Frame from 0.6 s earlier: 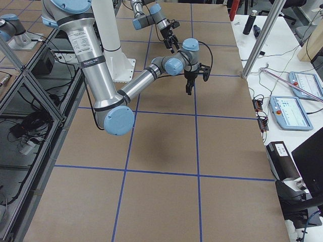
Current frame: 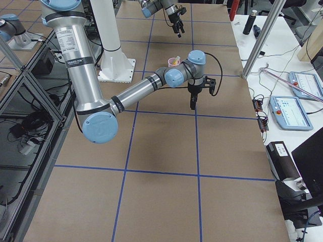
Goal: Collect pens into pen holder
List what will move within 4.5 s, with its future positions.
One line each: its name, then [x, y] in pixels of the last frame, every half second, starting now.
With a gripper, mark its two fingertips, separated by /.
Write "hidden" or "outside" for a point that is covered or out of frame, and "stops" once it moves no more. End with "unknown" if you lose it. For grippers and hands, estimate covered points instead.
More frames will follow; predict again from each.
robot's left gripper: [183, 34]/[180, 38] [187, 17]/[184, 22] [186, 10]/[184, 14] [187, 6]/[186, 10] [187, 0]/[185, 5] outside/[183, 3] outside/[178, 2] stops
robot's right gripper: [195, 99]/[193, 109] [196, 121]/[194, 134] [193, 143]/[192, 159] [192, 148]/[193, 165] [192, 148]/[193, 165] [191, 149]/[192, 166] [191, 149]/[192, 166] [193, 148]/[195, 165] [189, 146]/[190, 163] [181, 152]/[182, 168]

